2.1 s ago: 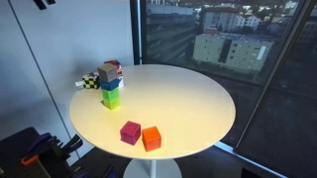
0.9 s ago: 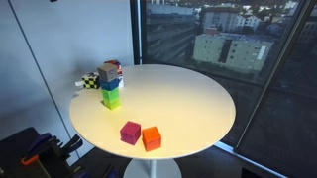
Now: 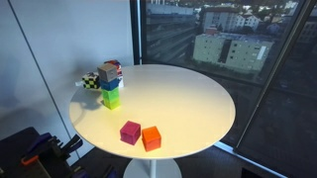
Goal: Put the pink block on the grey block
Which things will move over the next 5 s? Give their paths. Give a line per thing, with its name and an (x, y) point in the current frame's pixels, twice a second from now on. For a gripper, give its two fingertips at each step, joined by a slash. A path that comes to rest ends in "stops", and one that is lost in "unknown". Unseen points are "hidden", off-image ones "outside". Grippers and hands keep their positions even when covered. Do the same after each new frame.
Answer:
gripper: outside (99, 15)/(95, 15) (109, 27)/(98, 25) (114, 32)/(99, 29) (115, 32)/(99, 28) (116, 36)/(100, 32) (119, 51)/(104, 46) (123, 71)/(107, 64) (130, 91)/(114, 82) (132, 111)/(118, 99) (131, 127)/(114, 115)

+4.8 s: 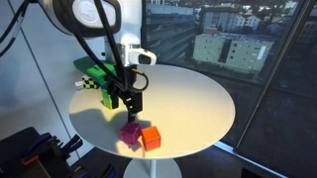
gripper: (131, 122)/(116, 109) (131, 132)/(114, 120) (134, 136)/(115, 124) (135, 137)/(116, 126) (134, 139)/(115, 128) (135, 142)/(116, 132) (135, 146)/(116, 135) (139, 142)/(121, 132) (140, 140)/(122, 130) (140, 138)/(123, 129) (139, 134)/(129, 129)

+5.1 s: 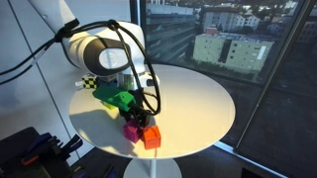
pink block: (133, 131) (133, 124) (135, 113) (133, 102) (131, 89) (131, 76) (129, 65) (124, 58) (118, 55) (113, 55) (107, 56)
gripper: (140, 133)/(130, 128) (139, 126)/(131, 121) (140, 115)/(132, 111) (140, 105)/(132, 101) (135, 91)/(128, 87) (135, 78)/(129, 74) (133, 67)/(127, 64) (129, 59)/(123, 56) (118, 56)/(113, 54) (112, 57)/(108, 53) (111, 58)/(107, 54)

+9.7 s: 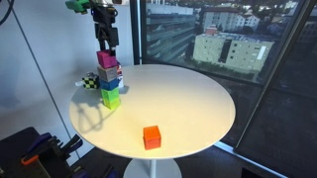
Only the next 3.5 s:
gripper: (112, 56)/(103, 51) (112, 52)/(102, 47) (105, 49)/(95, 44) (95, 46)/(85, 43) (87, 41)/(76, 39) (81, 32)/(68, 32) (77, 27)/(63, 26) (77, 27)/(63, 27)

